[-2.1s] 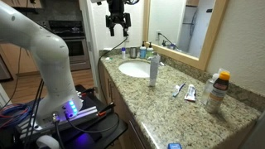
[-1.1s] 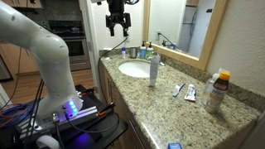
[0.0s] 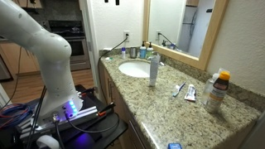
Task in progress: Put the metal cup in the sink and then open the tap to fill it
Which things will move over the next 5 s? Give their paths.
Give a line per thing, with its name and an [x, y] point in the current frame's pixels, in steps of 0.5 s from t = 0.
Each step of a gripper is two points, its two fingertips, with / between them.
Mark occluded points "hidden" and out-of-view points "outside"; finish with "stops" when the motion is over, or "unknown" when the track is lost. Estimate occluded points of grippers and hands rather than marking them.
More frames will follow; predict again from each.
gripper: [118, 5]/[108, 2] [114, 26]/[106, 24] [116, 34]/[109, 31] [122, 45]/[119, 42] [124, 46]/[121, 43] [130, 44]/[129, 39] [132, 47]/[131, 43] [135, 52]/[134, 48] [134, 53]/[133, 49] [134, 53]/[133, 50] [133, 53]/[132, 52]

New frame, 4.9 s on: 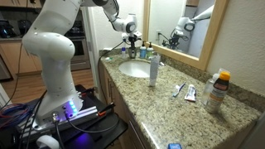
metal cup: [132, 53] [132, 51] [132, 45] [134, 51] [139, 61] [143, 56] [141, 57] [138, 59] [135, 57] [135, 63] [139, 70]
gripper: [133, 53]/[133, 51] [132, 52]/[132, 52] [133, 43]/[132, 43] [134, 46]/[134, 46] [137, 67]/[137, 66] [141, 57]/[141, 56] [138, 56]/[139, 56] [135, 58]/[136, 57] [132, 54]/[132, 53] [132, 59]/[133, 59] [135, 67]/[135, 67]

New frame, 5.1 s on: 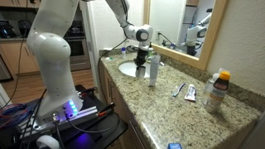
metal cup: [140, 72] [145, 70] [147, 72] [149, 72] stops
gripper: [137, 69]/[138, 69] [143, 68]/[143, 67] [144, 70]/[144, 70] [147, 70]/[147, 70] [146, 73]/[146, 72] [146, 73]/[147, 73] [145, 70]/[150, 68] [144, 58]/[151, 55] [139, 46]/[145, 44] [139, 50]/[143, 48] [143, 52]/[146, 49]

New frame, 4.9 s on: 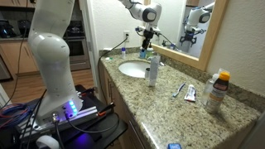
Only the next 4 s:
gripper: [143, 52]/[145, 49] [149, 53]/[149, 50] [152, 50]/[151, 47] [156, 55]/[152, 52] [155, 56]/[152, 53] [153, 54]/[152, 53] [153, 54]/[152, 53] [154, 50]/[153, 49] [155, 49]/[154, 48]

